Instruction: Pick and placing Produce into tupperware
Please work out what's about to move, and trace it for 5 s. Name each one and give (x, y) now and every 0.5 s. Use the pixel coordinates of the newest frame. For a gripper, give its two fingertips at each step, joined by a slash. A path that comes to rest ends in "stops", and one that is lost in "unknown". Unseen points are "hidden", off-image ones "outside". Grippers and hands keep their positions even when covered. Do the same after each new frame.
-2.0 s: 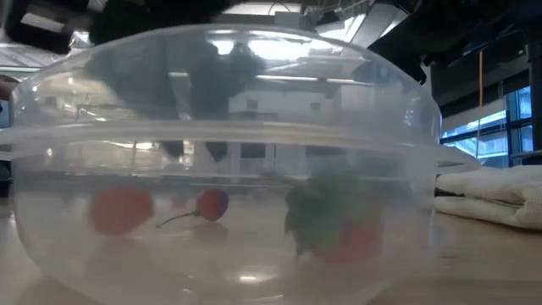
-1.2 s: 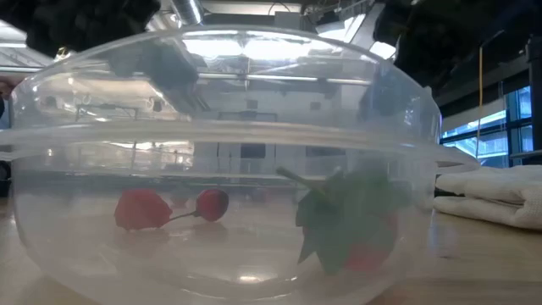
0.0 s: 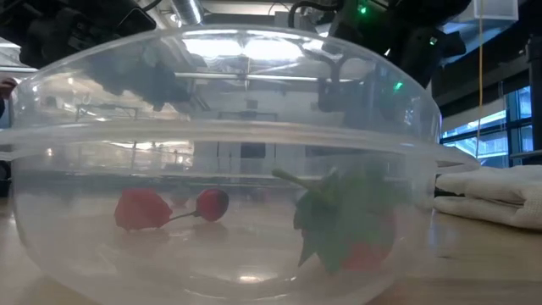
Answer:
robot's left gripper: (187, 97)/(174, 90) (187, 97)/(174, 90) (187, 98)/(173, 91) (187, 98)/(174, 90) (187, 98)/(174, 90) (187, 98)/(174, 90) (187, 98)/(173, 91) (184, 103)/(171, 96) (183, 105)/(170, 98) stops
robot's right gripper: (342, 197)/(347, 191) (346, 199)/(352, 193) (348, 219)/(353, 210) (350, 218)/(353, 212) (350, 218)/(353, 213) (315, 168)/(319, 168) (242, 37)/(245, 52) (232, 72)/(235, 91) (253, 108)/(253, 118) (258, 174)/(258, 177) (256, 185)/(257, 187)

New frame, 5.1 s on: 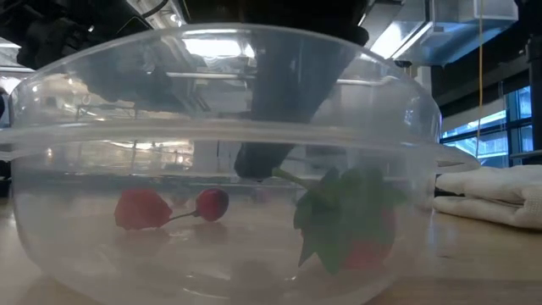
large blueberry: (252, 164) (277, 205) (279, 206) stops
small long-stemmed strawberry: (179, 198) (179, 198) (179, 198) (179, 198) (179, 198) (179, 198) (179, 198) (179, 198) (184, 194) (200, 138) (214, 67)
robot's left gripper: (181, 108)/(167, 102) (181, 108)/(167, 102) (180, 111)/(166, 104) (175, 119)/(161, 113) (184, 122)/(172, 122) (192, 162)/(181, 167) (193, 179)/(183, 186) (189, 183)/(186, 184) (187, 184)/(186, 184) (211, 135)/(211, 135) outside
robot's right gripper: (256, 185)/(256, 187) (245, 169)/(248, 175) (286, 90)/(285, 98) (345, 70)/(344, 71) (358, 107)/(358, 108) (356, 114)/(356, 115) stops

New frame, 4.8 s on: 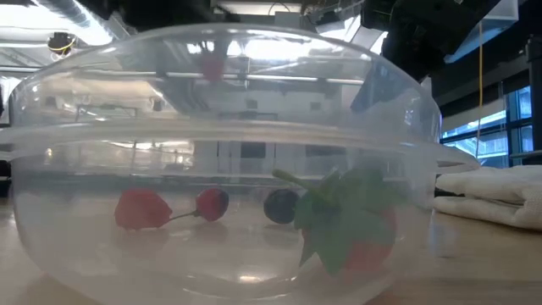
small long-stemmed strawberry: (212, 65) (216, 69) (219, 114) (214, 180) (213, 196) (216, 200) (220, 207) (223, 213) stops
robot's left gripper: (210, 26)/(209, 26) outside (221, 68)/(221, 68) (215, 132)/(215, 132) (221, 142)/(221, 142) (224, 143)/(219, 142) (245, 93)/(218, 80) (192, 55)/(181, 49) (106, 129)/(100, 126) (92, 134)/(89, 132) (71, 174)/(71, 176)
robot's right gripper: (356, 114)/(356, 115) (352, 110)/(353, 111) (351, 107)/(351, 108) (351, 107)/(351, 108) (351, 107)/(352, 109) (351, 107)/(352, 109) (351, 107)/(352, 109) (351, 106)/(352, 109) (350, 106)/(351, 108) (349, 105)/(350, 107) (344, 99)/(344, 101)

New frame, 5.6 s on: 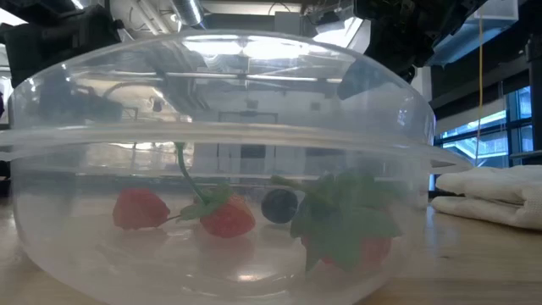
clear plastic container: (222, 170) (222, 170) (222, 170) (222, 170) (222, 170) (222, 170) (217, 172) (206, 178) stops
large leafy strawberry: (345, 221) (345, 221) (345, 221) (345, 221) (345, 221) (345, 221) (340, 220) (329, 216) (325, 215) stops
large blueberry: (279, 206) (279, 206) (279, 206) (279, 206) (279, 206) (279, 206) (273, 205) (258, 204) stops
small long-stemmed strawberry: (223, 213) (223, 213) (223, 213) (223, 213) (223, 213) (223, 213) (220, 212) (212, 209) stops
small blueberry: hidden hidden hidden hidden hidden hidden (207, 108) (202, 174) (208, 185) (213, 184) (222, 190)
robot's left gripper: (66, 190)/(66, 194) (65, 198)/(65, 203) (60, 202)/(61, 204) (59, 203)/(59, 204) (95, 172)/(93, 171) (177, 52)/(172, 48) (210, 121)/(203, 119) (202, 184)/(193, 183) (217, 184)/(201, 184) (218, 184)/(201, 184) (226, 183)/(195, 181)

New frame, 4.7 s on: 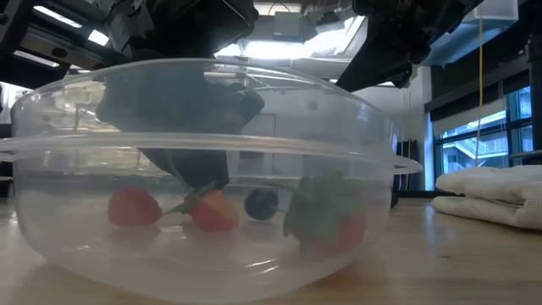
small blueberry: (213, 184) (229, 197) (239, 208) stops
robot's left gripper: (220, 184)/(200, 183) (229, 184)/(190, 181) (239, 120)/(197, 110) outside (207, 76)/(193, 69) (191, 110)/(179, 104) (188, 116)/(177, 111) (189, 116)/(178, 110) (189, 116)/(178, 110) (189, 116)/(178, 110) (186, 121)/(175, 115)
robot's right gripper: (337, 92)/(337, 95) (337, 92)/(337, 95) (336, 92)/(337, 94) (333, 87)/(333, 90) (324, 98)/(327, 100) (318, 104)/(322, 108) (344, 119)/(361, 128) (375, 148)/(387, 149) (386, 183)/(392, 178) (384, 198)/(389, 191) (387, 209)/(392, 202)

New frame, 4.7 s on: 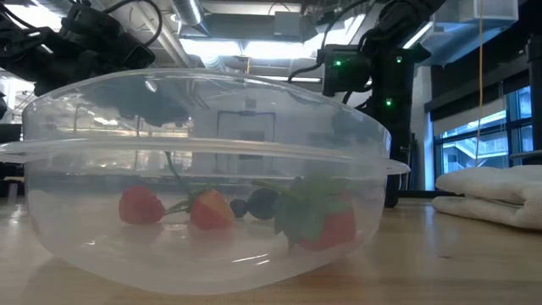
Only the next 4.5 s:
dark round berry: (390, 199) (390, 199) (389, 199) (386, 195) (361, 168) (282, 121) (262, 141) (242, 162) (230, 174) (230, 175)
robot's right gripper: (380, 197)/(385, 191) (386, 211)/(391, 203) (386, 210)/(389, 206) (385, 210)/(388, 207) (363, 183)/(365, 183) (265, 59)/(267, 72) (236, 128)/(237, 138) (263, 192)/(261, 192) (248, 188)/(247, 189) (246, 188)/(246, 189)

